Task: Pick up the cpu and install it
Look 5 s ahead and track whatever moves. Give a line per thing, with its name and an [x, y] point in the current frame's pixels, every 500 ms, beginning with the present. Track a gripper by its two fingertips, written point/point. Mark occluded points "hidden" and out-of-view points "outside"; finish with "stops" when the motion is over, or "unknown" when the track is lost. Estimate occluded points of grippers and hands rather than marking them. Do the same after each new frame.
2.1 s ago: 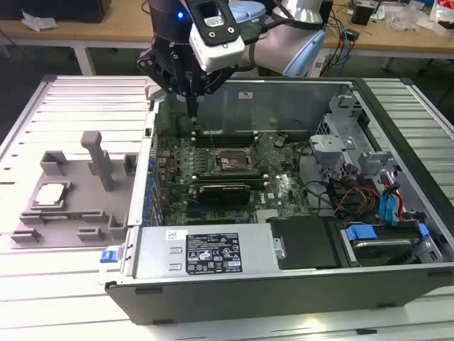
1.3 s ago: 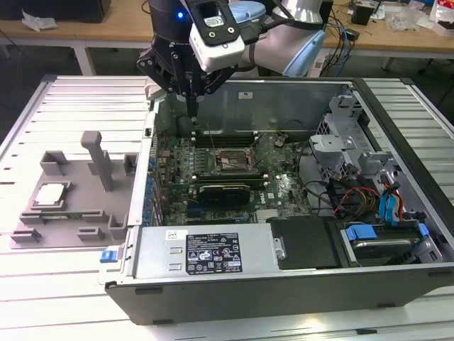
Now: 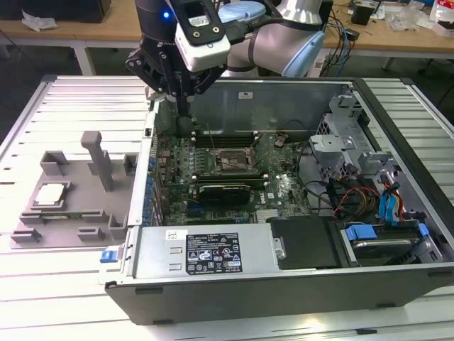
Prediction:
gripper: [184, 118]/[184, 118] [176, 118]/[175, 118] [171, 118]/[171, 118] [167, 118]/[166, 118] [162, 118]/[161, 118] [157, 118]/[157, 118] [152, 118]/[152, 118] [147, 118]/[146, 118] [144, 118]/[143, 118] [140, 119]/[139, 119] [136, 119]/[136, 118]

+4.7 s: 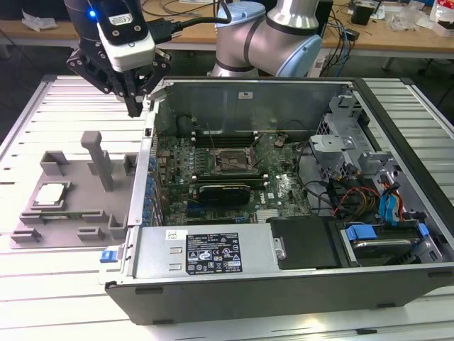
gripper: [138, 119]/[138, 119] [135, 118]/[135, 118] [134, 118]/[133, 118] [130, 118]/[129, 118] [124, 118]/[123, 118] [116, 118]/[116, 118] [110, 118]/[110, 118] [106, 118]/[106, 118] stops

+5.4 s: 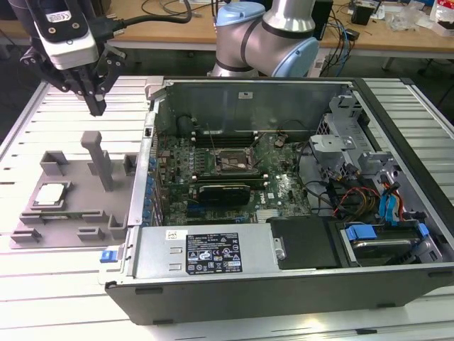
gripper: [103, 118]/[102, 118] [101, 118]/[101, 118] [99, 117]/[99, 117] [96, 116]/[95, 116] [92, 115]/[91, 115] [86, 114]/[86, 114] [75, 113]/[75, 113] [64, 113]/[64, 113] [57, 113]/[57, 113] [54, 113]/[54, 113] [51, 113]/[51, 113]

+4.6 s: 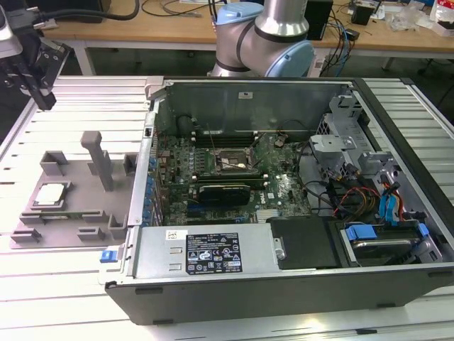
gripper: [53, 113]/[53, 113] [50, 112]/[50, 112] [46, 112]/[45, 112] [41, 111]/[40, 111] [38, 119]/[38, 119] [38, 124]/[38, 124] [38, 126]/[38, 126] [37, 135]/[37, 135] stops

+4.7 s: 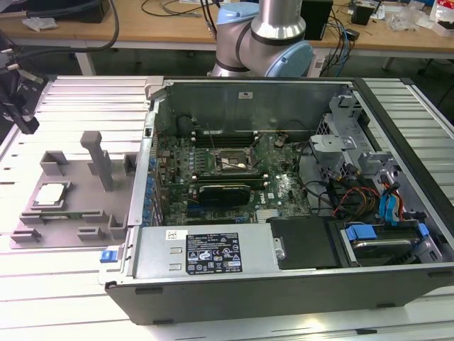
gripper: [37, 136]/[37, 136] [36, 137]/[36, 137] [34, 138]/[34, 138] [33, 141]/[33, 141] [33, 149]/[33, 149] [33, 152]/[33, 152] [33, 153]/[33, 153] [33, 155]/[32, 155] [33, 156]/[32, 156] stops

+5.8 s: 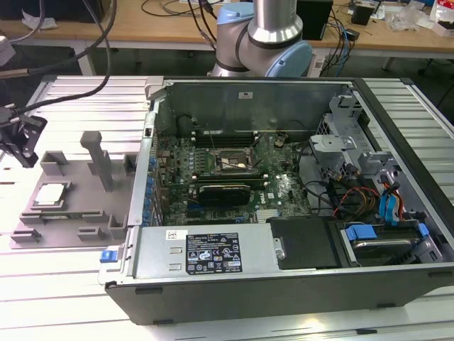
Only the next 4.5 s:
gripper: [37, 168]/[36, 168] [43, 177]/[42, 177] [45, 181]/[45, 181] [48, 185]/[47, 185] [49, 188]/[49, 188] [50, 191]/[50, 191] [52, 195]/[52, 195] [53, 195]/[51, 195] [63, 195]/[40, 194] [68, 194]/[36, 194]

